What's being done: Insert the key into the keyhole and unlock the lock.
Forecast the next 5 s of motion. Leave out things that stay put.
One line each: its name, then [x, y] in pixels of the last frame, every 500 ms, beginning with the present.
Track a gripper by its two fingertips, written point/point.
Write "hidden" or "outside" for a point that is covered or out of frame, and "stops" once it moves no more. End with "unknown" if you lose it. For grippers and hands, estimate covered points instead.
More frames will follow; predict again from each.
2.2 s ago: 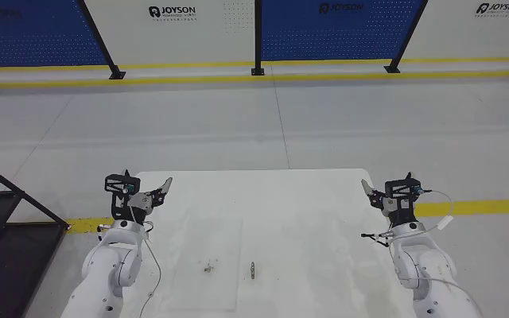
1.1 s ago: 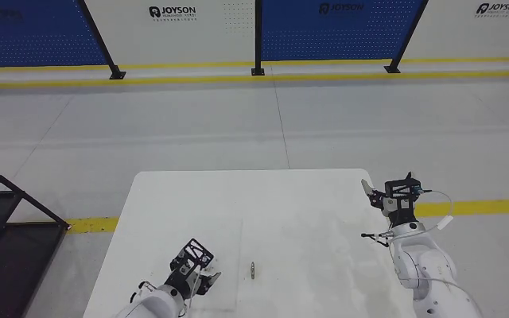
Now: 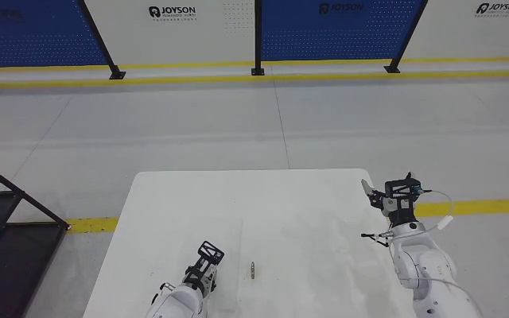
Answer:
small silver key: hidden hidden hidden hidden hidden [204, 238] [198, 250] stops
robot's left gripper: [200, 261]/[218, 274] [202, 262]/[214, 271] [206, 264]/[210, 267] [208, 266]/[209, 266] [214, 256]/[214, 256] [205, 237]/[205, 238] [197, 253]/[197, 254] [196, 252]/[197, 254] [194, 253]/[194, 253] stops
robot's right gripper: [357, 182]/[408, 175] [357, 182]/[408, 175] [357, 182]/[408, 175] [357, 182]/[408, 175] [357, 182]/[408, 175] [357, 182]/[407, 175] [295, 248]/[334, 218] [263, 289]/[292, 246] [241, 301]/[270, 259] [238, 289]/[271, 256] [243, 275]/[257, 262]

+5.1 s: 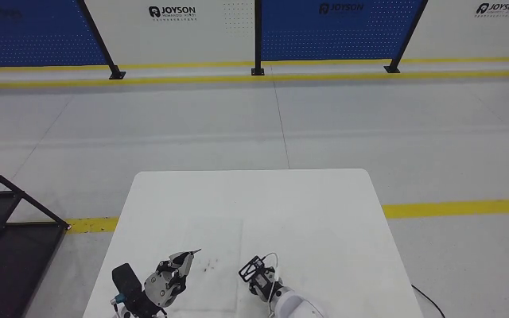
small silver key: [194, 252] [199, 250] [204, 248] [204, 242] [220, 244] [237, 246] [243, 247] stops
brass padlock: [253, 270] [263, 255] [274, 240] [269, 242] [268, 240] [266, 241] [265, 243] [265, 243] [265, 242] stops
robot's left gripper: [193, 253]/[193, 253] [193, 253]/[193, 253] [199, 249]/[200, 250] [204, 246]/[204, 246] [210, 243]/[210, 243] [235, 247]/[235, 248] [240, 247]/[240, 247] [240, 247]/[240, 247] [241, 247]/[241, 247] [240, 247]/[241, 247] [236, 247]/[237, 248]
robot's right gripper: [244, 273]/[254, 264] [249, 255]/[250, 255] [267, 238]/[268, 237] [265, 242]/[265, 241] [265, 237]/[265, 236] [261, 238]/[261, 238] [258, 242]/[258, 241] [261, 240]/[261, 239] stops

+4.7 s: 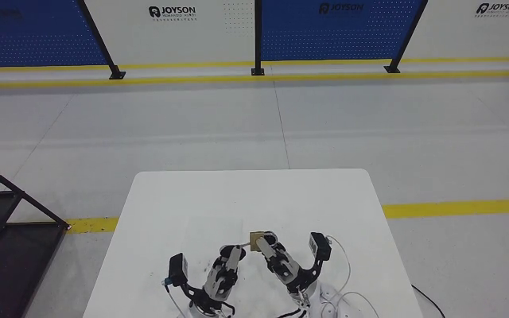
small silver key: [243, 246] [242, 246] [241, 247] [240, 247] [242, 250] [243, 250] [244, 251] [243, 253] [241, 255] stops
brass padlock: [262, 241] [262, 240] [260, 242] [258, 243] [255, 247] [255, 248] [258, 249] [257, 249] [254, 251] stops
robot's left gripper: [239, 246]/[239, 247] [237, 248]/[237, 248] [236, 247]/[236, 247] [237, 247]/[237, 248] [237, 249]/[237, 249] [234, 242]/[239, 259] [230, 249]/[232, 259] [236, 252]/[237, 263] [239, 256]/[239, 256] stops
robot's right gripper: [256, 238]/[256, 237] [257, 238]/[257, 237] [255, 240]/[255, 239] [252, 243]/[252, 242] [249, 246]/[249, 245] [249, 247]/[249, 246] [255, 244]/[255, 243] [251, 250]/[251, 248] [249, 251]/[249, 250] stops

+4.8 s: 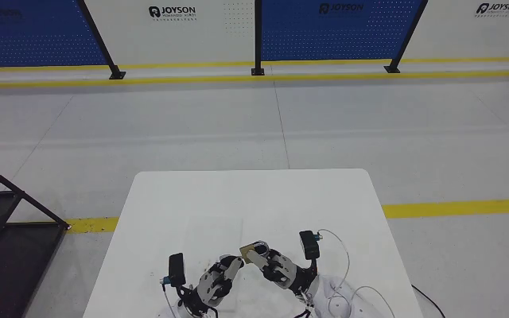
robot's left gripper: [240, 258]/[241, 259] [242, 259]/[242, 260] [238, 253]/[246, 268] [228, 251]/[232, 295] [232, 253]/[236, 297] [239, 250]/[240, 283] [246, 261]/[246, 272] [246, 263]/[246, 269] [245, 265]/[245, 266] stops
robot's right gripper: [246, 252]/[246, 251] [246, 251]/[246, 250] [247, 250]/[247, 249] [256, 252]/[256, 251] [254, 251]/[255, 250] [257, 251]/[257, 250] [255, 254]/[255, 253] [250, 258]/[250, 257] [248, 260]/[248, 259] [248, 257]/[249, 256] [248, 255]/[249, 254]

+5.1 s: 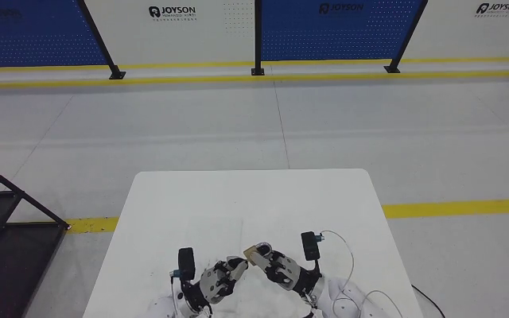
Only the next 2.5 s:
small silver key: [247, 261] [245, 258] [244, 258] [245, 256] [247, 250] [226, 271]
brass padlock: [257, 254] [256, 252] [255, 251] [256, 250] [258, 245] [231, 263]
robot's left gripper: [248, 262]/[248, 262] [246, 259]/[246, 259] [245, 258]/[246, 258] [246, 258]/[246, 259] [219, 242]/[247, 282] [154, 231]/[194, 268]
robot's right gripper: [249, 254]/[249, 253] [249, 252]/[249, 251] [248, 252]/[249, 251] [248, 252]/[248, 251] [250, 245]/[250, 244] [218, 270]/[219, 269]

